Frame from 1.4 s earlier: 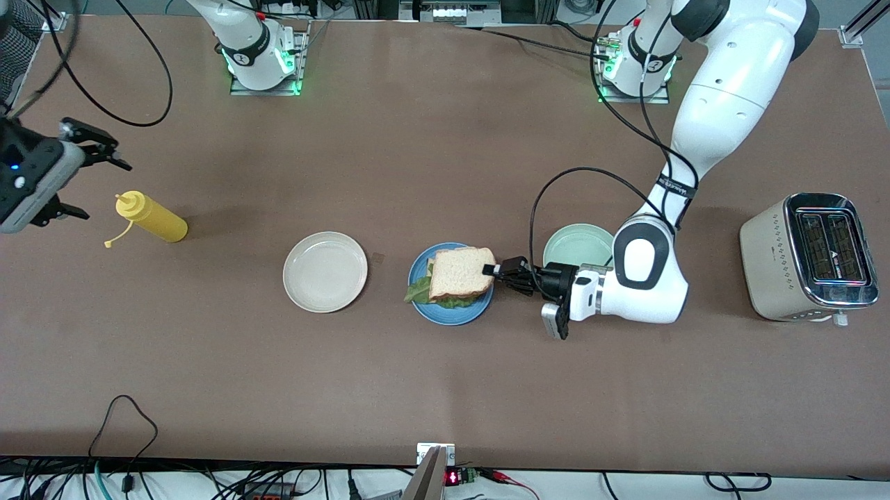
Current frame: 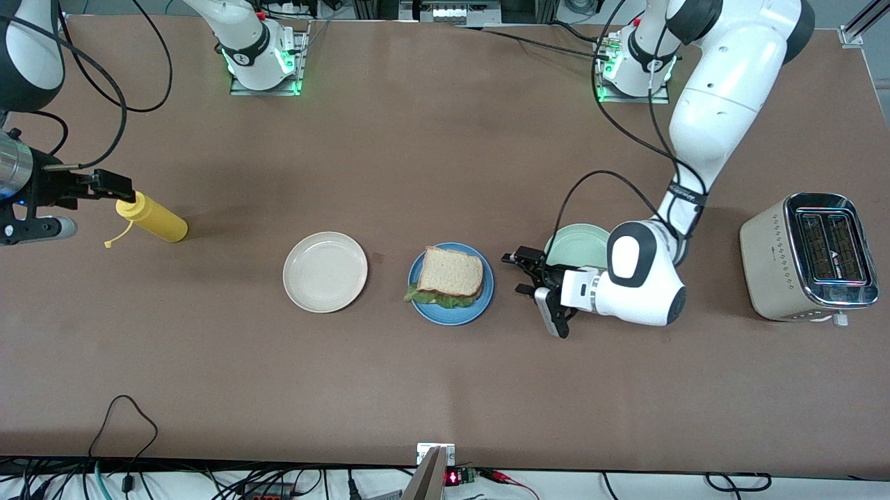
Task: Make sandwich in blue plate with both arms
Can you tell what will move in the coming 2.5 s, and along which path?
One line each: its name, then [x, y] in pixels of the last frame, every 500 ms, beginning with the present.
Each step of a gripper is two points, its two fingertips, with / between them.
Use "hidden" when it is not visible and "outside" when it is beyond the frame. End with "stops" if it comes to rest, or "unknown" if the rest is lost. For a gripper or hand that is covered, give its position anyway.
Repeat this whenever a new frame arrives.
robot's left gripper: [505, 258]/[518, 286] [573, 236]/[595, 269] [676, 201]/[714, 235] [752, 171]/[811, 187] [732, 159]/[788, 168] [731, 157]/[787, 166]

